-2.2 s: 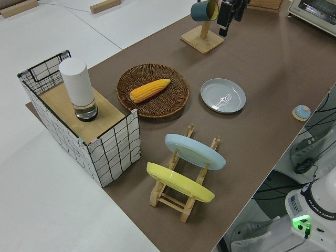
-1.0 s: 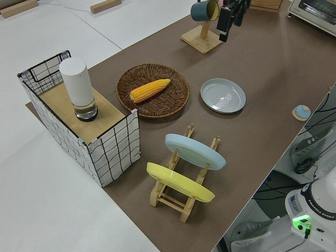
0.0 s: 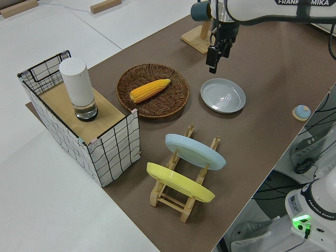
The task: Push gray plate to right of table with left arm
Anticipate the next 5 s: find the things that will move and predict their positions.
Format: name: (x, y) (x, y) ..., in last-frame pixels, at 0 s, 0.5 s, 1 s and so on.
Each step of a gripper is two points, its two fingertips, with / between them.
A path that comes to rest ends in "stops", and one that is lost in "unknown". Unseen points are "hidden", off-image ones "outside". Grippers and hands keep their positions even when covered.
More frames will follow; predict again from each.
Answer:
robot's left gripper: (225, 57)/(213, 72) (222, 67)/(210, 81) (218, 76)/(208, 90) (220, 91)/(210, 105) (222, 98)/(213, 113) (223, 102)/(215, 117) (223, 105)/(215, 119) (220, 109)/(216, 117) (219, 112)/(218, 115) (218, 111)/(218, 111) (219, 110)/(218, 111)

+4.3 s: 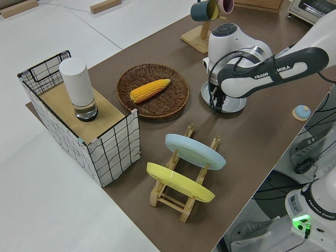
gray plate: (224, 96) (227, 94) (230, 92) (236, 89) (245, 81) (254, 74) (261, 69) (266, 65) (271, 60) (274, 58) (276, 56)
robot's left gripper: (218, 111)/(218, 112) (218, 111)/(218, 111) (220, 109)/(220, 110) (228, 104)/(228, 105) (239, 95)/(239, 95) (250, 86)/(250, 87) (258, 82)/(257, 83) (264, 77)/(264, 78) (270, 71)/(270, 72) (273, 68)/(272, 69) (275, 69)/(275, 69)

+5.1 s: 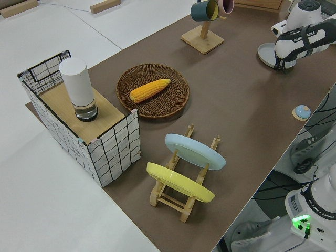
robot's left gripper: (275, 68)/(275, 69) (275, 66)/(274, 71) (276, 60)/(272, 74) (268, 61)/(263, 73) (259, 54)/(253, 67) (244, 55)/(237, 67) (230, 57)/(222, 69) (225, 45)/(214, 58) (230, 32)/(219, 46) (242, 16)/(231, 30) (244, 15)/(233, 29)

